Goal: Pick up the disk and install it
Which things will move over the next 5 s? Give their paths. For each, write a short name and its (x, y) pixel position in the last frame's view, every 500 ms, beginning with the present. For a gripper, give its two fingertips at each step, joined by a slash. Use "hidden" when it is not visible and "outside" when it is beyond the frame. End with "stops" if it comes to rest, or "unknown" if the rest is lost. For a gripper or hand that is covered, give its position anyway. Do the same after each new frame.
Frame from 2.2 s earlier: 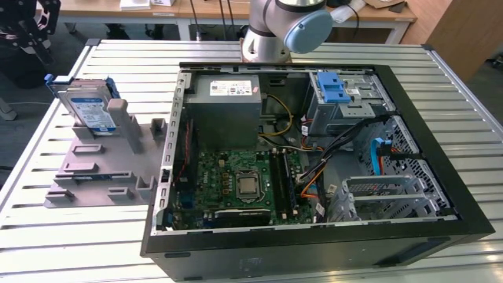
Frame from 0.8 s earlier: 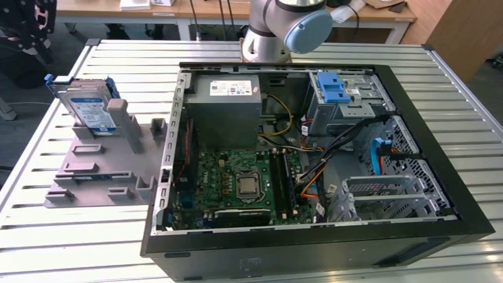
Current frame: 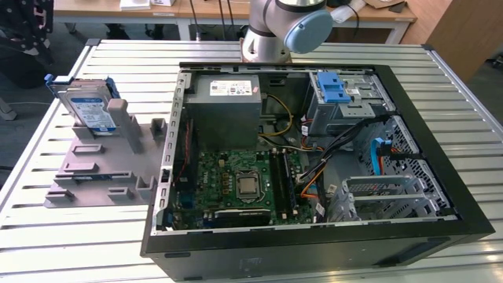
gripper: (49, 66)/(49, 66) (49, 66)/(49, 67) (49, 66)/(49, 67) (49, 66)/(49, 67) (49, 67)/(49, 67) (54, 61)/(43, 73) (58, 62)/(44, 77) (59, 65)/(46, 80) (62, 66)/(51, 82) (64, 70)/(53, 86) (64, 71)/(53, 87)

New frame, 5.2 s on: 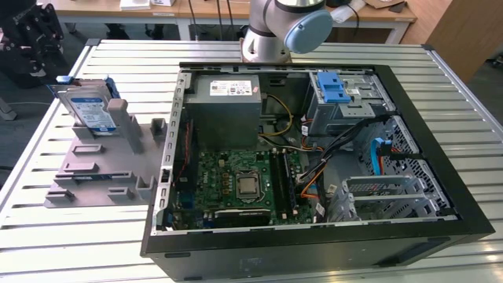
gripper: (64, 71)/(54, 87) (65, 73)/(55, 89) (67, 76)/(57, 91) (69, 79)/(59, 94) (71, 82)/(61, 98) (72, 85)/(63, 100) (73, 85)/(63, 100) (74, 86)/(64, 102) (75, 88)/(66, 104) (77, 91)/(67, 106) (77, 93)/(69, 105)

